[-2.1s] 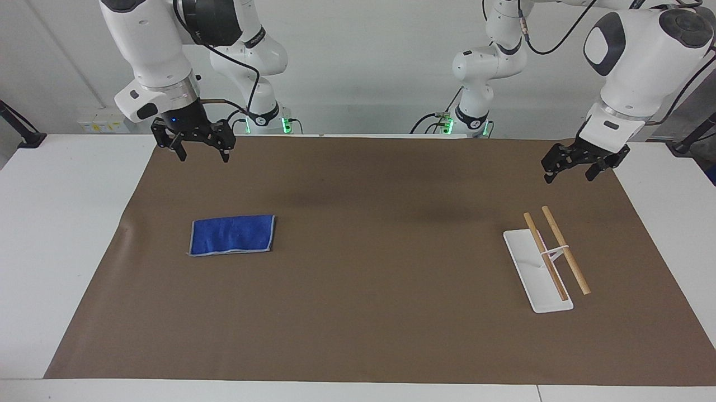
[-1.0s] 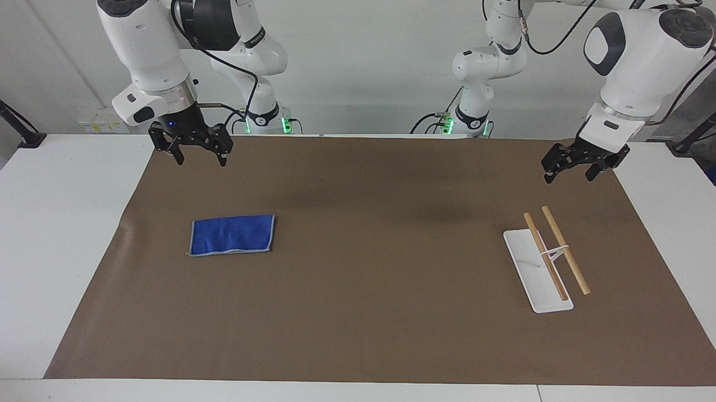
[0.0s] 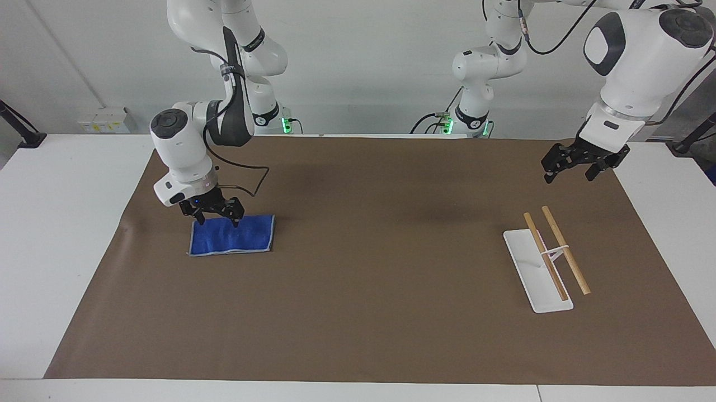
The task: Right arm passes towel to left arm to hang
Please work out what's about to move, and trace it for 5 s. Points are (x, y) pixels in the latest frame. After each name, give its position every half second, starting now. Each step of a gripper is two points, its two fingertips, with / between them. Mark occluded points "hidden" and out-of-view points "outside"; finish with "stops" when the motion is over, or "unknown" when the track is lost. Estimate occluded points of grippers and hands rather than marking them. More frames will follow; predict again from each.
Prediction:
blue towel: (232, 234) (232, 234) (232, 234) (231, 234) (240, 233) (275, 226) (329, 212) (374, 198) (401, 197) stops
robot's left gripper: (549, 180)/(588, 178) (550, 180)/(588, 178) (550, 180)/(588, 178) (550, 180)/(588, 178) (550, 180)/(588, 178) (550, 180)/(588, 178) (550, 180)/(588, 178) (549, 180)/(587, 178) (539, 182)/(577, 181) (478, 198)/(504, 195) (421, 195)/(439, 190)
robot's right gripper: (204, 223)/(235, 225) (213, 233)/(243, 235) (216, 235)/(245, 237) (219, 234)/(243, 236) (234, 232)/(237, 232) (264, 221)/(267, 221) (319, 209)/(321, 208) (361, 193)/(363, 192) (389, 190)/(391, 190) stops

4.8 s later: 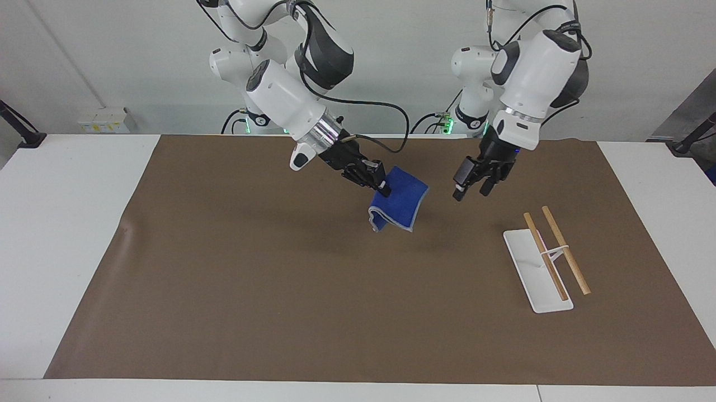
blue towel: (398, 199) (397, 200) (396, 200) (394, 200) (397, 206) (452, 238) (511, 260) (560, 269) (582, 272) (575, 280) (566, 283)
robot's left gripper: (436, 198)/(458, 193) (415, 193)/(432, 188) (413, 194)/(421, 192) (412, 191)/(413, 191) (442, 204)/(442, 204) (505, 241)/(506, 240) (568, 253)/(568, 253) (607, 257)/(607, 257) (628, 255)/(628, 255) (624, 252)/(624, 252) (586, 244)/(586, 244)
robot's right gripper: (387, 194)/(388, 194) (386, 194)/(388, 194) (385, 195)/(387, 195) (385, 195)/(387, 195) (358, 198)/(374, 199) (285, 201)/(315, 205) (237, 182)/(273, 189) (199, 172)/(237, 177) (201, 172)/(239, 176) (198, 173)/(236, 176) (202, 171)/(240, 172)

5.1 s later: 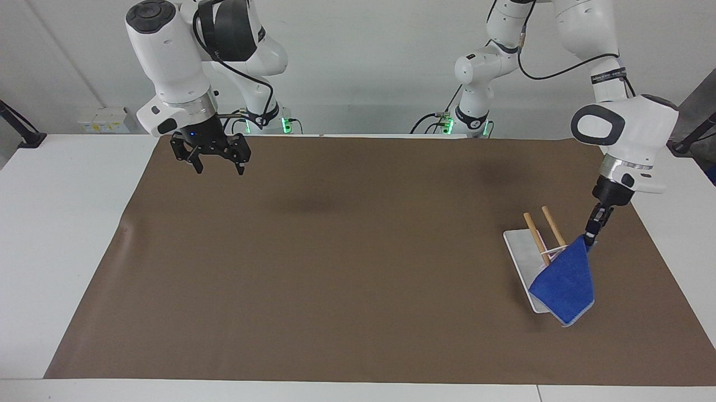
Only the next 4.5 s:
robot's left gripper: (582, 244)/(582, 244) (570, 243)/(571, 242) (590, 241)/(590, 241) (604, 246)/(605, 245) (609, 250)/(609, 250) (610, 248)/(611, 248) (600, 246)/(618, 244) (616, 222)/(641, 223) (585, 199)/(621, 203) (555, 186)/(591, 190)

